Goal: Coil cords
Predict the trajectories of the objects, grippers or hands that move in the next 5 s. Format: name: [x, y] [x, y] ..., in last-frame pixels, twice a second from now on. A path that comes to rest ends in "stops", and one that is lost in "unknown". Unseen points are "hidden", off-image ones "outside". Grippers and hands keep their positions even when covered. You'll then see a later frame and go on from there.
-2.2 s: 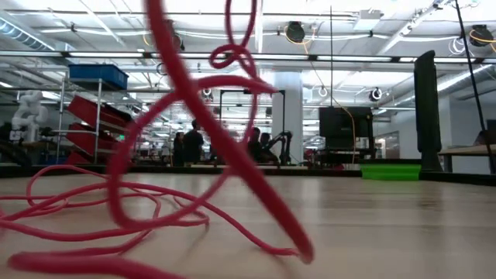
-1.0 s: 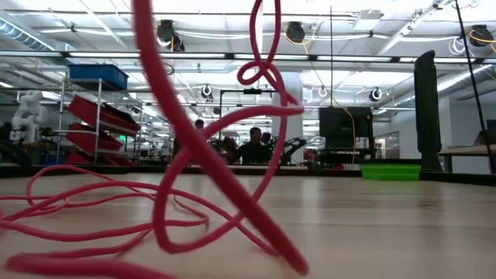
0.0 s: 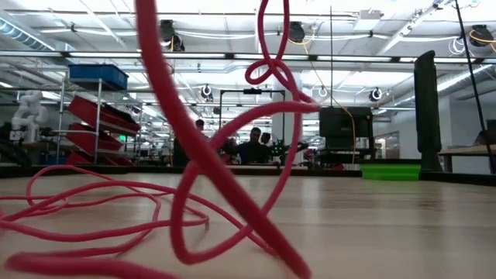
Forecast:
red cord: [173, 179] [174, 179] [175, 178] [175, 177] [174, 177] [171, 177] [164, 173] [166, 177] [159, 177] [158, 180] [163, 186]

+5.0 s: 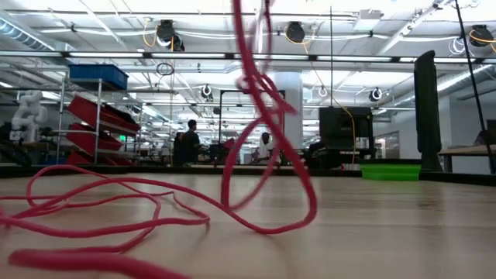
red cord: [163, 186] [168, 192] [164, 193] [161, 193] [166, 195] [170, 197] [170, 197] [170, 197] [170, 197] [170, 197] [165, 197]

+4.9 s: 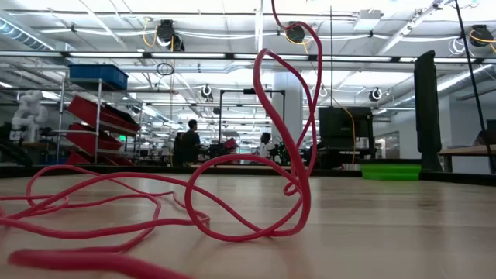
red cord: [170, 196] [146, 200] [123, 204] [103, 208] [98, 200] [84, 194] [88, 205] [90, 211] stops

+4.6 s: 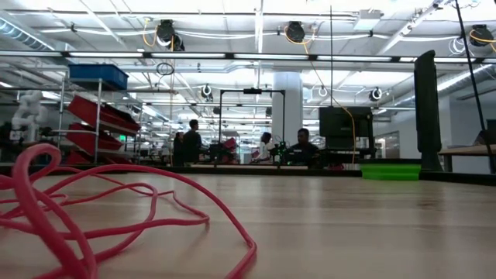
red cord: [90, 214] [89, 214] [89, 214] [88, 214] [88, 214] [88, 214] [111, 206] [168, 188] [225, 169] [188, 182] [157, 184]

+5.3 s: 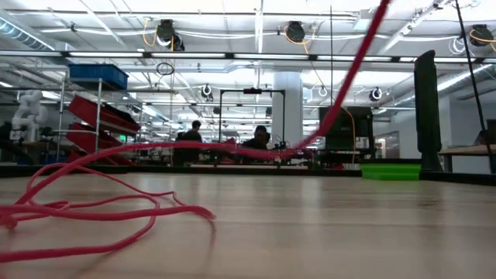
red cord: [143, 180] [140, 175] [141, 173] [143, 172] [145, 169] [142, 166] [106, 176] [113, 170] [121, 178] [137, 173] [154, 160]

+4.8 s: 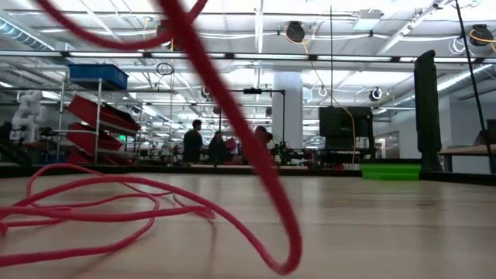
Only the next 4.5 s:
red cord: [151, 159] [154, 163] [128, 170] [225, 198] [217, 194] [197, 210] [196, 205] stops

